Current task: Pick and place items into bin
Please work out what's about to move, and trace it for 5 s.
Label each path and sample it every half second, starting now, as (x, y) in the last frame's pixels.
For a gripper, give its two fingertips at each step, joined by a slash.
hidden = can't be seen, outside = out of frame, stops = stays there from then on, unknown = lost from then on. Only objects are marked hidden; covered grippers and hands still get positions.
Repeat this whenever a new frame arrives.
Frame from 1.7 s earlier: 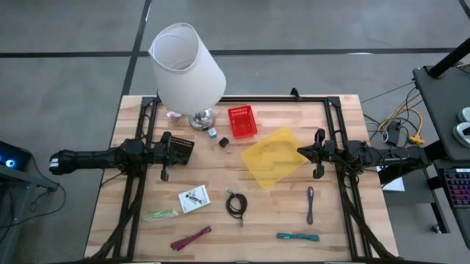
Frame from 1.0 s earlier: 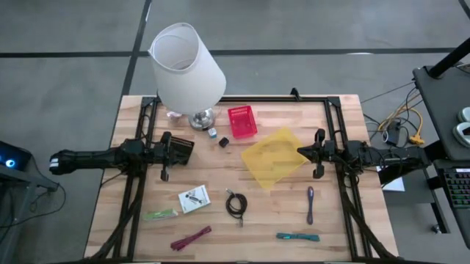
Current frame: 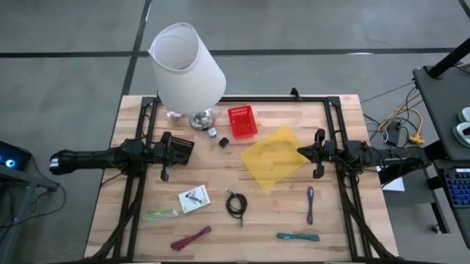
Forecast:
robot's left gripper: (189, 157)/(189, 157) (189, 157)/(189, 157) (186, 152)/(186, 152) (179, 143)/(179, 149) (181, 142)/(181, 151) (184, 144)/(184, 152) stops
robot's right gripper: (296, 150)/(296, 150) (298, 147)/(298, 147) (304, 141)/(304, 141) (299, 147)/(299, 142) (300, 146)/(299, 137) (294, 141)/(298, 135) (302, 158)/(310, 154) (313, 183)/(322, 181) (311, 194)/(320, 192) (305, 199)/(314, 197) (309, 198)/(318, 195)

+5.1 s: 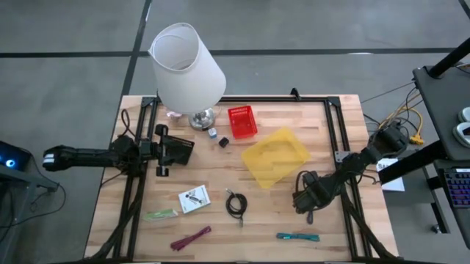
dark purple bundled cable: (310, 205) (312, 206) (314, 207) (314, 207) (296, 200) (278, 193) (266, 183) (259, 159) (256, 132) (254, 119) (252, 106)
robot's right gripper: (310, 198)/(319, 195) (310, 200)/(318, 197) (313, 201)/(315, 200) (312, 199)/(313, 199) (291, 192)/(292, 192) (270, 190)/(270, 190) (260, 182)/(260, 182) (256, 153)/(256, 152) (253, 123)/(253, 123) (258, 102)/(258, 102) (252, 99)/(252, 99)

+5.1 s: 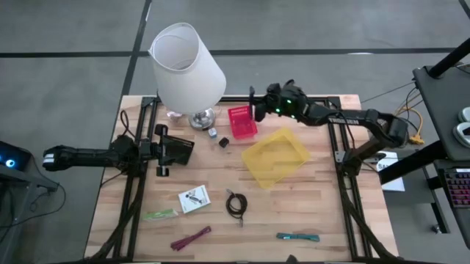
dark purple bundled cable: (251, 103) (260, 116) (270, 129) (279, 142) (284, 145) (288, 147) (289, 149) stops
robot's right gripper: (249, 99)/(249, 99) (244, 102)/(244, 101) (254, 125)/(254, 124) (275, 140)/(275, 139) (285, 146)/(285, 146) (286, 147)/(286, 147) (285, 146)/(285, 146) (284, 146)/(286, 145) (283, 149)/(287, 145) (282, 157)/(285, 153) (282, 172)/(285, 168)

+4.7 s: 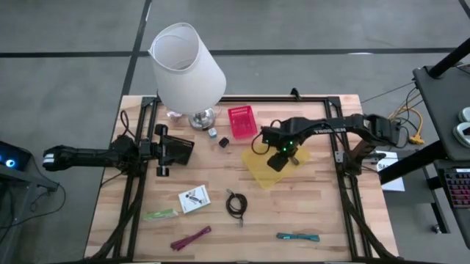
teal bundled cable: (298, 237) (298, 237) (298, 237) (298, 237) (298, 237) (298, 237) (298, 237) (298, 237) (297, 235) (295, 231) (293, 228)
robot's right gripper: (281, 163)/(284, 159) (284, 178)/(287, 175) (283, 199)/(284, 195) (285, 220)/(287, 216) (290, 233)/(289, 228) (283, 241)/(282, 235) (282, 239)/(281, 231) (281, 239)/(280, 230) (282, 238)/(281, 230) (282, 236)/(282, 231) (278, 231)/(278, 231)

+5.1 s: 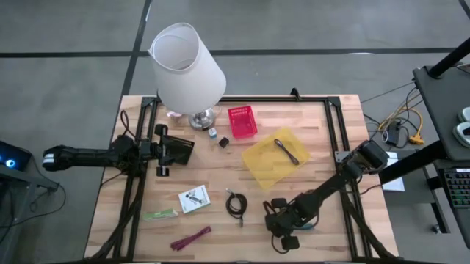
teal bundled cable: (293, 227) (278, 210) (273, 199) (273, 183) (272, 165) (275, 152) (277, 150) stops
robot's right gripper: (276, 231)/(276, 231) (261, 218)/(260, 218) (256, 197)/(256, 197) (258, 178)/(258, 177) (260, 154)/(260, 154) (269, 140)/(269, 139) (274, 137)/(275, 137) (275, 135)/(275, 134) stops

